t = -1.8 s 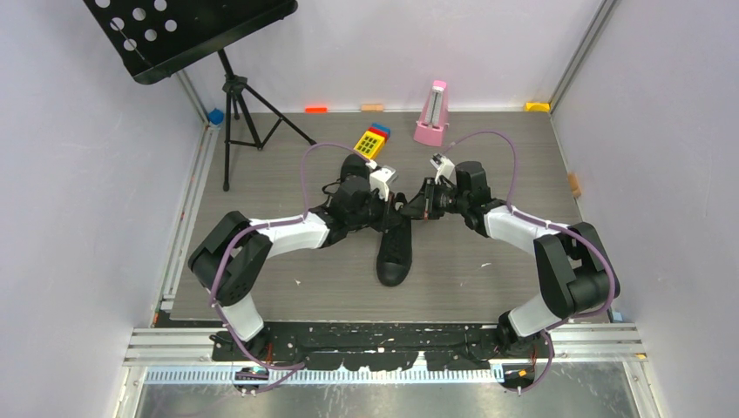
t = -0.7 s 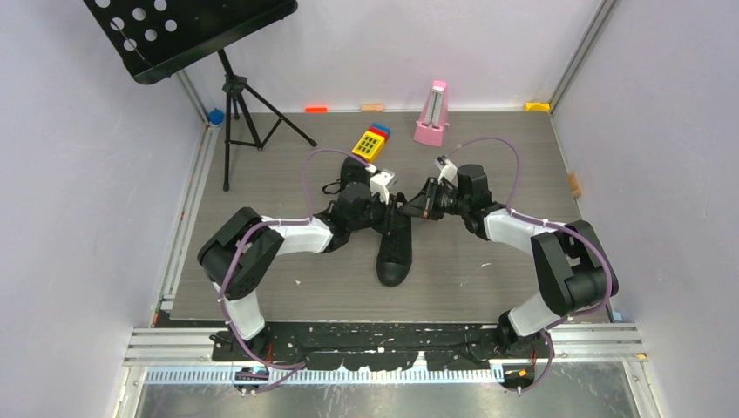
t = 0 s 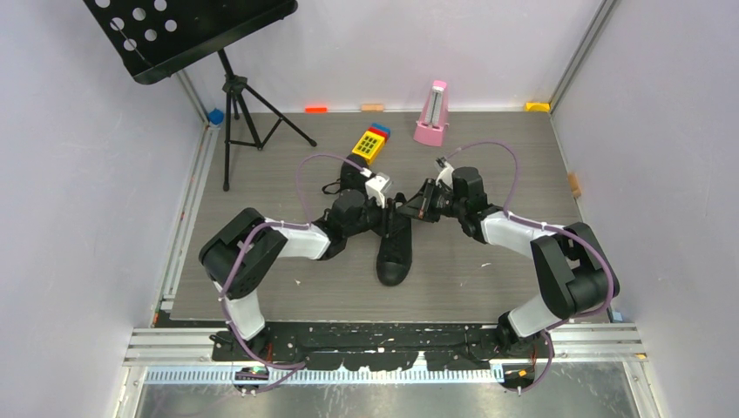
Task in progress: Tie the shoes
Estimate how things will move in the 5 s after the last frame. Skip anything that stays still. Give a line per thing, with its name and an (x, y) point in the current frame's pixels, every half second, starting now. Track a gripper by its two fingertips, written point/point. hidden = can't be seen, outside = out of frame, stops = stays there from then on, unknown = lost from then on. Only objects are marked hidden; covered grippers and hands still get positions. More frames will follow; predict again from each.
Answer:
robot's left gripper: (400, 215)/(407, 220) (404, 214)/(405, 215) (399, 215)/(401, 216) (399, 215)/(400, 217) (399, 216)/(400, 217) (399, 216)/(401, 217) (397, 217)/(400, 220) (393, 221)/(397, 223) (387, 229)/(391, 231) (390, 225)/(393, 228) (394, 220)/(398, 223)

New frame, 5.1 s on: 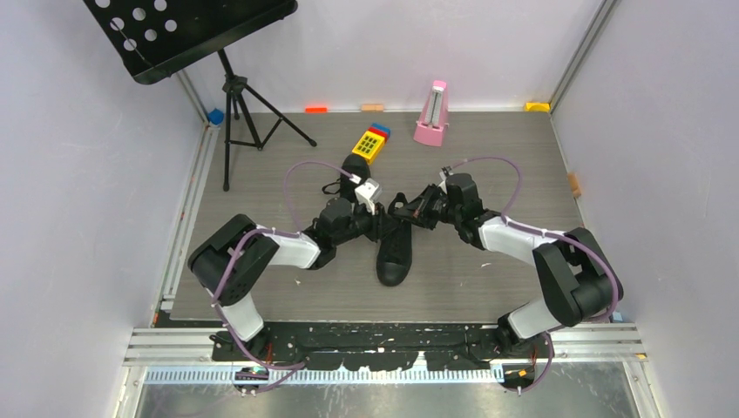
robot's left gripper: (395, 219)/(399, 222) (400, 219)/(403, 222) (401, 216)/(408, 221) (398, 210)/(407, 216) (402, 210)/(408, 216) (404, 213)/(404, 214) (403, 216)/(404, 217) (400, 222)/(400, 222) (395, 228)/(396, 228) (391, 231)/(391, 232) (384, 233)/(385, 235)

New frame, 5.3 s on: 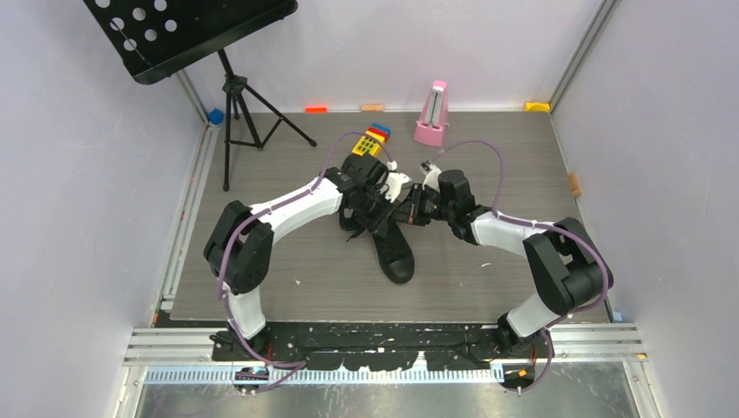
robot's left gripper: (382, 232)/(386, 236) (375, 237)/(378, 239) (371, 234)/(376, 237) (373, 233)/(381, 235) (379, 229)/(386, 229) (349, 231)/(375, 226) (375, 249)/(391, 246) (379, 235)/(390, 232) (382, 228)/(389, 226) stops

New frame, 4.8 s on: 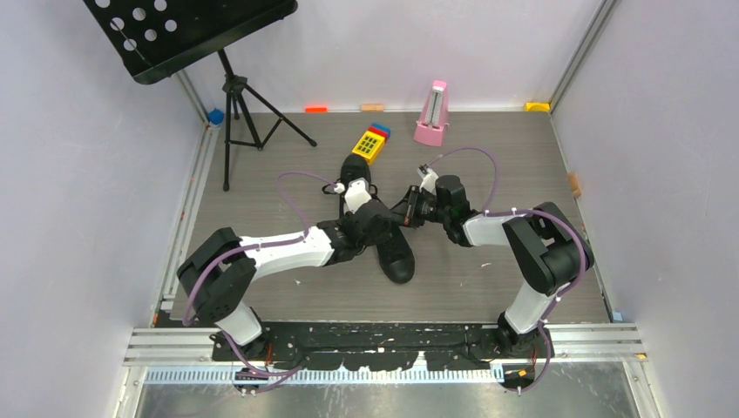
robot's right gripper: (383, 216)/(383, 216) (383, 217)/(383, 217) (384, 219)/(384, 219) (386, 221)/(386, 221) (388, 218)/(390, 219) (390, 217)/(394, 218) (391, 215)/(396, 217) (394, 219)/(394, 219) (396, 222)/(397, 222) (392, 206)/(399, 207) (383, 214)/(392, 215)

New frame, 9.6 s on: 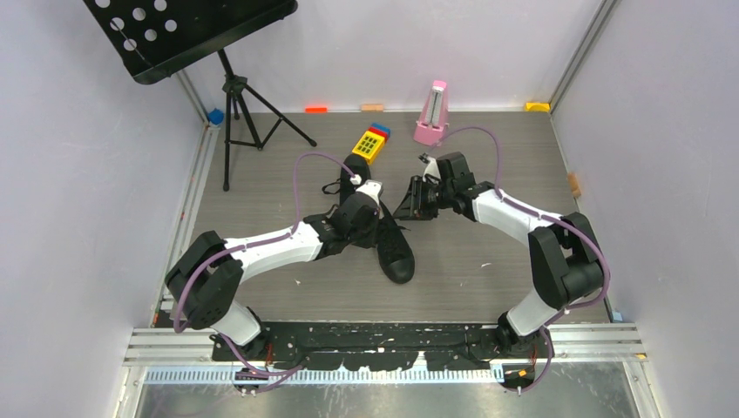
robot's right gripper: (394, 216)/(400, 217) (390, 219)/(395, 220) (389, 222)/(393, 223) (389, 224)/(389, 224) (395, 221)/(395, 221) (403, 217)/(403, 217) (416, 230)/(416, 230) (410, 241)/(410, 241) (411, 248)/(411, 248) (419, 223)/(419, 223) (414, 221)/(423, 221)

